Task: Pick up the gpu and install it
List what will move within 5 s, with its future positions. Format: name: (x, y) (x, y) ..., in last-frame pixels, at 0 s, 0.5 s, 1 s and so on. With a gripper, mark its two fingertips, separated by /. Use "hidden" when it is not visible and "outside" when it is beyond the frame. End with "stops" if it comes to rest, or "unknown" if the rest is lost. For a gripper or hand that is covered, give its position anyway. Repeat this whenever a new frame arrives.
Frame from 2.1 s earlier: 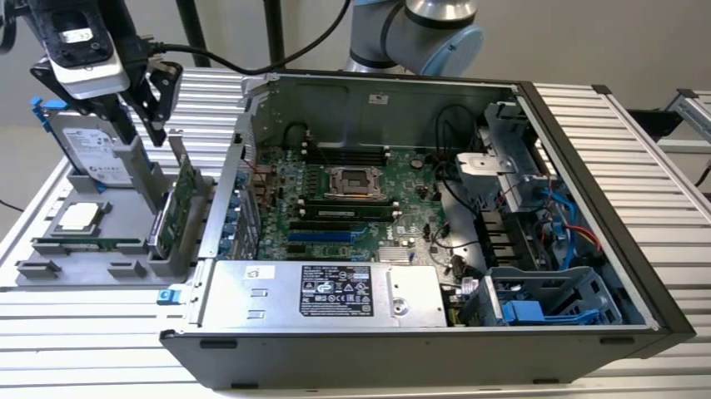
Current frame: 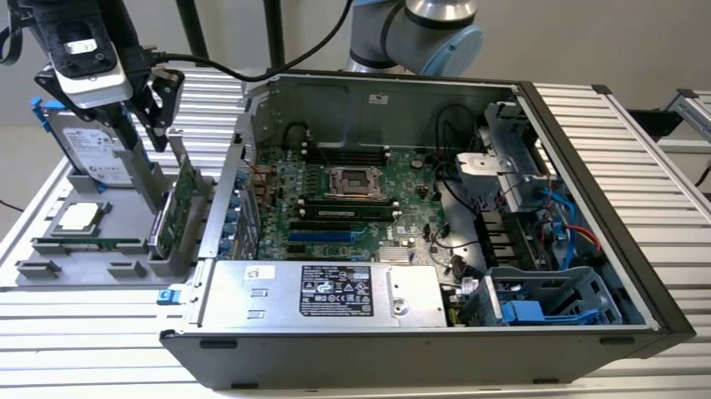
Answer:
gripper: (180, 143)/(104, 139) (181, 145)/(106, 141) (181, 147)/(107, 143) (182, 149)/(108, 145) (183, 152)/(109, 148) (183, 154)/(110, 150) (184, 156)/(110, 153) (184, 159)/(111, 155) (185, 161)/(113, 157) stops

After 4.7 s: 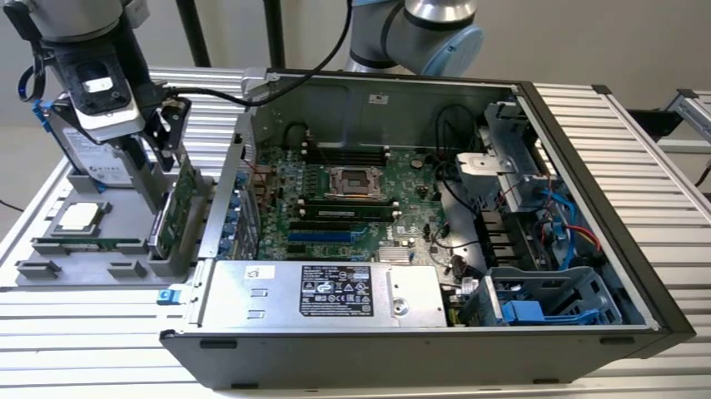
gripper: (186, 163)/(114, 159) (186, 165)/(114, 161) (187, 166)/(115, 162) (187, 169)/(115, 165) (186, 173)/(114, 169) (185, 178)/(113, 174) (185, 182)/(112, 178) (184, 184)/(112, 180) (184, 187)/(113, 183) stops

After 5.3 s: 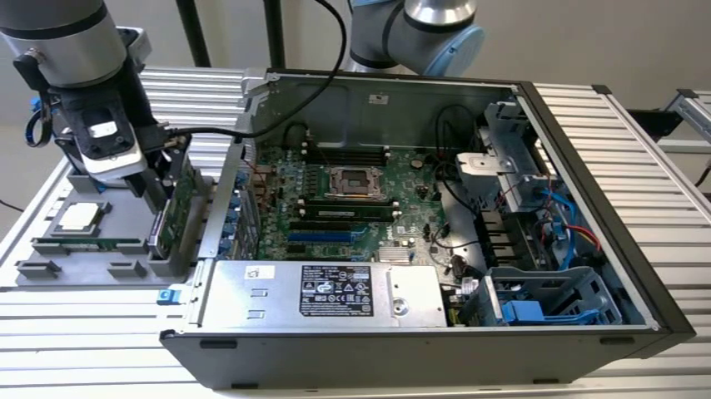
gripper: (186, 191)/(115, 188) (186, 192)/(115, 188) (186, 193)/(116, 189) (187, 194)/(117, 190) (187, 195)/(117, 191) (188, 197)/(118, 193) (189, 199)/(120, 195) (189, 201)/(121, 197) stops

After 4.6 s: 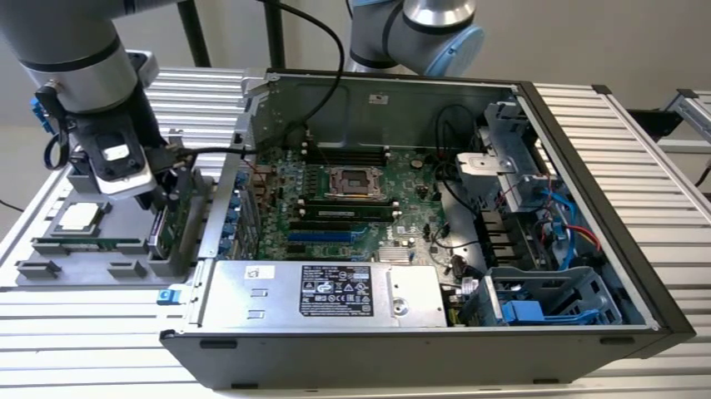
gripper: (191, 204)/(123, 201) (191, 206)/(124, 202) (192, 207)/(125, 204) (192, 209)/(126, 205) (193, 210)/(126, 206) (193, 211)/(127, 208) (194, 212)/(128, 209) (194, 213)/(128, 209) (194, 213)/(128, 209) (194, 213)/(128, 210) (165, 217)/(165, 217)

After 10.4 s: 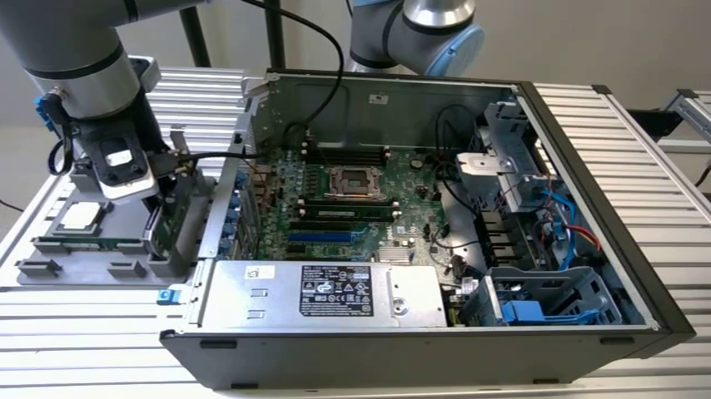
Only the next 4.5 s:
green graphics card: (171, 204) (170, 201) (168, 199) (167, 197) (166, 195) (165, 193) (164, 191) stops
gripper: (162, 211)/(162, 211) (160, 209)/(160, 209) (159, 207)/(159, 207) (158, 205)/(158, 205) (157, 203)/(157, 203) (157, 201)/(157, 201) (156, 199)/(156, 199) stops

